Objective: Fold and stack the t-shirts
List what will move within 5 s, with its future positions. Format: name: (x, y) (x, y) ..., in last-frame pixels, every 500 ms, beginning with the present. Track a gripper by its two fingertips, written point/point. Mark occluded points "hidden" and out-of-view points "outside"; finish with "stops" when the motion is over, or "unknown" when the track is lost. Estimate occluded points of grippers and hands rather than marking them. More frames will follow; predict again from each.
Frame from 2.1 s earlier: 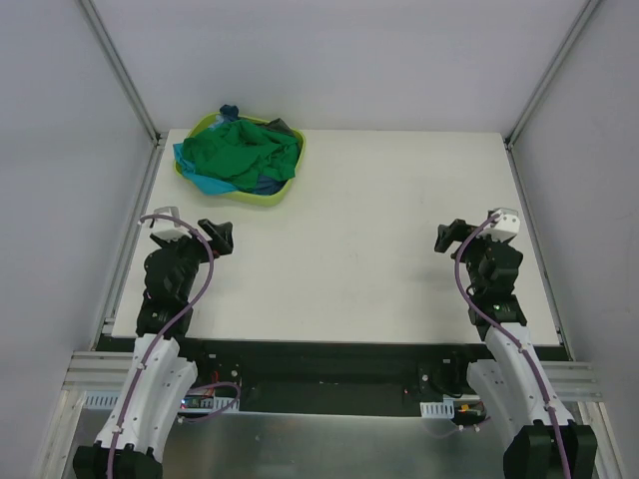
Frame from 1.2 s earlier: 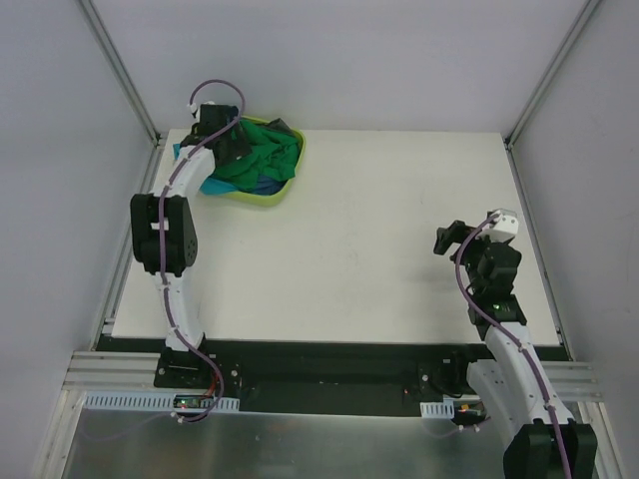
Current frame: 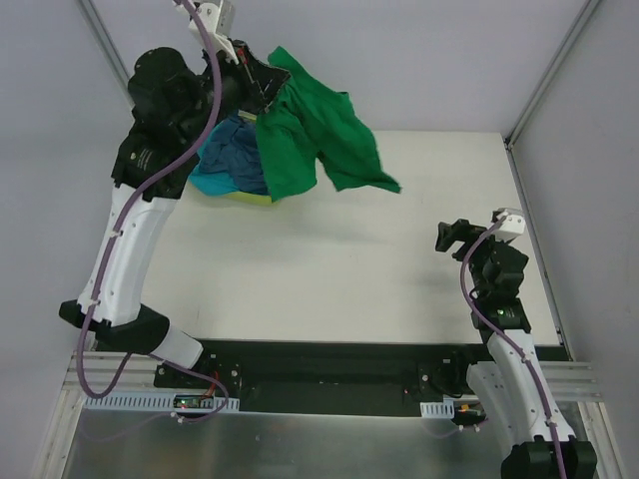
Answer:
green t-shirt: (316, 134) (343, 237) (341, 286) (340, 283) (341, 282) (343, 280) (339, 269) (347, 237) (336, 227) (338, 235) (338, 242)
robot's left gripper: (290, 71)/(291, 72) (349, 120)/(351, 121) (280, 191)/(317, 196) (278, 297)/(310, 298) (310, 312)/(323, 313) (308, 298)/(309, 298) (263, 257)/(264, 257) (240, 191)/(241, 191) (238, 145)/(239, 145) (293, 160)/(321, 163) (305, 223)/(339, 233)
robot's right gripper: (441, 223)/(474, 229) (459, 220)/(493, 232) (434, 226)/(466, 233) (373, 271)/(402, 270) (362, 279)/(386, 280) (383, 278)/(383, 278) (430, 255)/(430, 255) (465, 212)/(465, 212) (479, 222)/(480, 222) (443, 258)/(455, 262) (449, 246)/(484, 262)

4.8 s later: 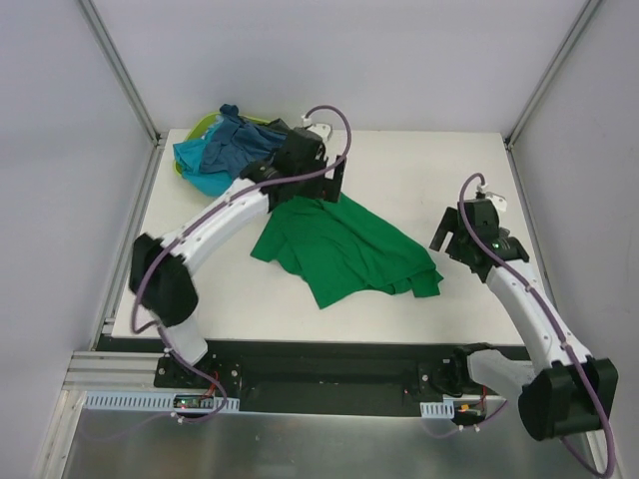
green t-shirt: (338, 242) (338, 242) (338, 242) (338, 242) (338, 241) (336, 241) (322, 248) (321, 249) (322, 249) (324, 249) (328, 249)
robot's left gripper: (305, 184)/(339, 192) (295, 291)/(326, 297) (312, 300)/(333, 303) (326, 299)/(332, 301) (319, 289)/(320, 289) (278, 236)/(279, 236) (243, 241)/(244, 241) (241, 245)/(242, 245) (241, 246)/(242, 246) (240, 246)/(241, 245) (238, 227)/(239, 227)
robot's right gripper: (441, 243)/(475, 257) (454, 248)/(489, 263) (452, 249)/(487, 264) (452, 250)/(487, 264) (448, 252)/(483, 265) (429, 274)/(462, 287) (395, 299)/(426, 303) (408, 289)/(441, 296) (407, 286)/(426, 290) (413, 284)/(413, 284) (435, 256)/(435, 256)

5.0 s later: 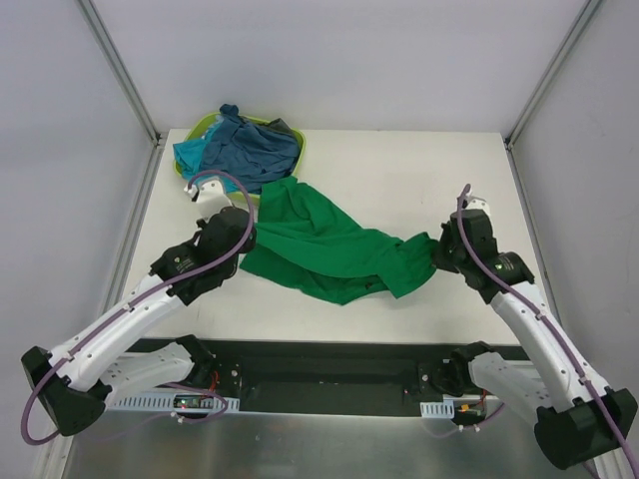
green t-shirt: (329, 249) (330, 253) (333, 255) (333, 255) (333, 256) (334, 252) (352, 228) (332, 228) (422, 139) (406, 160) (393, 234)
robot's left gripper: (238, 225)/(239, 225) (247, 221)/(247, 221) (250, 239)/(251, 239) (249, 240)/(250, 239) (249, 239)/(250, 239) (232, 206)/(233, 206) (172, 158)/(173, 158) (200, 116)/(201, 116) (271, 66)/(272, 66) (292, 162)/(292, 162) (289, 258)/(290, 258)
robot's right gripper: (436, 255)/(437, 255) (439, 276)/(440, 276) (435, 293)/(450, 298) (438, 299)/(450, 304) (444, 301)/(444, 302) (459, 259)/(459, 259) (508, 186)/(508, 186) (524, 138)/(524, 138) (580, 54)/(580, 54) (538, 166)/(538, 166) (474, 300)/(474, 300)

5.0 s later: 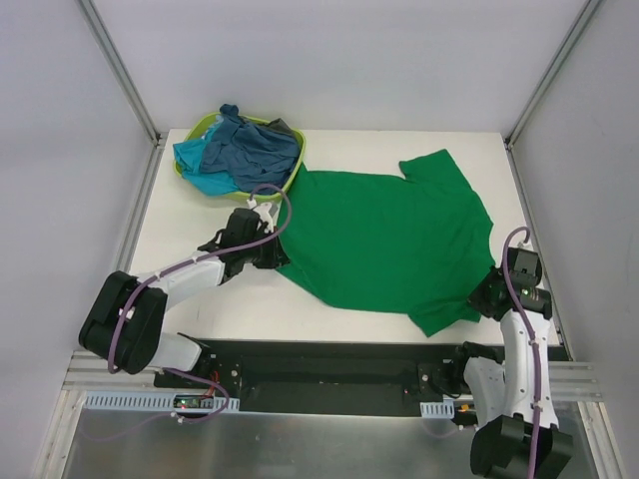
green t-shirt: (392, 238) (392, 239) (392, 231) (392, 227) (390, 224) (390, 224) (390, 223) (390, 223) (390, 222) (390, 222) (392, 228)
robot's left gripper: (289, 259)/(289, 259) (279, 261)/(279, 261) (271, 248)/(272, 247) (268, 244)/(269, 243) (260, 241)/(273, 237) (267, 238)/(298, 230) (284, 258)/(314, 253) (283, 257)/(313, 252) (283, 256)/(313, 251) (283, 256)/(313, 251) (294, 242)/(323, 238)
robot's right gripper: (472, 303)/(472, 303) (474, 299)/(474, 299) (480, 274)/(480, 274) (475, 248)/(475, 248) (466, 226)/(471, 230) (441, 230)/(468, 249) (422, 237)/(445, 257) (419, 233)/(440, 253) (412, 211)/(432, 230) (415, 188)/(438, 205) (433, 247)/(460, 266)

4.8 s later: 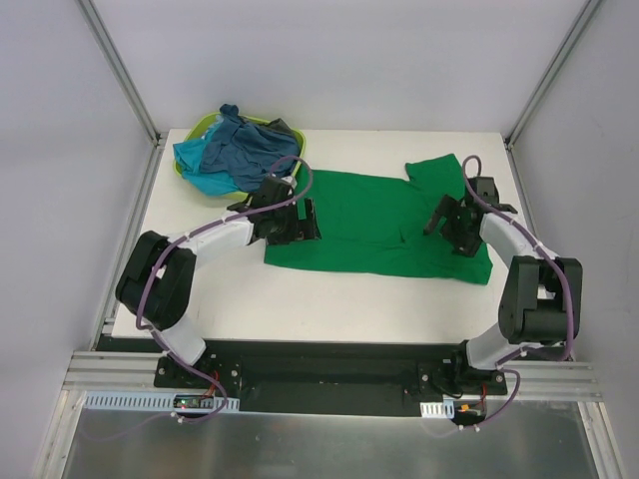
green t-shirt: (389, 222) (396, 241) (392, 257) (387, 263) stops
lime green laundry basket: (241, 160) (241, 160) (241, 160) (241, 160) (241, 160) (239, 159) (232, 157) (225, 157) stops
robot's left gripper: (291, 241)/(320, 236) (296, 253)/(325, 249) (290, 291)/(320, 289) (287, 280)/(320, 280) (301, 198)/(335, 197) (292, 200)/(321, 199) (279, 201)/(305, 197) (278, 202)/(292, 199) (276, 206)/(286, 204) (283, 205)/(284, 205) (283, 208)/(283, 207)
robot's right gripper: (426, 234)/(454, 250) (446, 264)/(472, 286) (454, 289)/(481, 313) (462, 279)/(490, 302) (462, 260)/(491, 281) (458, 254)/(487, 274) (457, 253)/(485, 273) (456, 254)/(485, 274) (457, 253)/(485, 273) (456, 251)/(484, 270) (448, 184)/(478, 197)

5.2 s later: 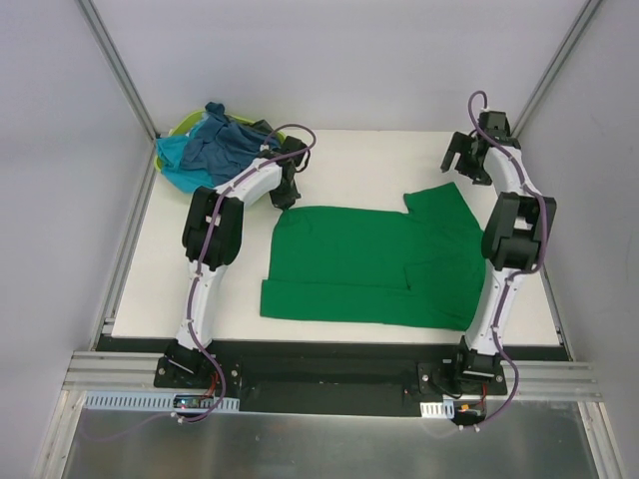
green t-shirt: (387, 263) (387, 263) (387, 263) (387, 262) (386, 261) (385, 265) (384, 276) (383, 278) stops
robot's left gripper: (284, 209)/(285, 209) (284, 210)/(285, 210) (284, 211)/(285, 211) (283, 210)/(283, 210) (281, 205)/(282, 205) (284, 217)/(285, 217) (277, 239)/(278, 239) (274, 218)/(275, 218) (275, 230)/(276, 230) (275, 248)/(276, 248) (272, 257)/(273, 257)
robot's right gripper: (446, 171)/(474, 182) (434, 177)/(460, 187) (441, 189)/(455, 192) (449, 187)/(451, 187) (451, 192)/(451, 192) (456, 213)/(456, 213) (471, 228)/(471, 228) (476, 236)/(476, 236) (475, 240)/(475, 240) (476, 243)/(476, 243) (470, 251)/(471, 252)

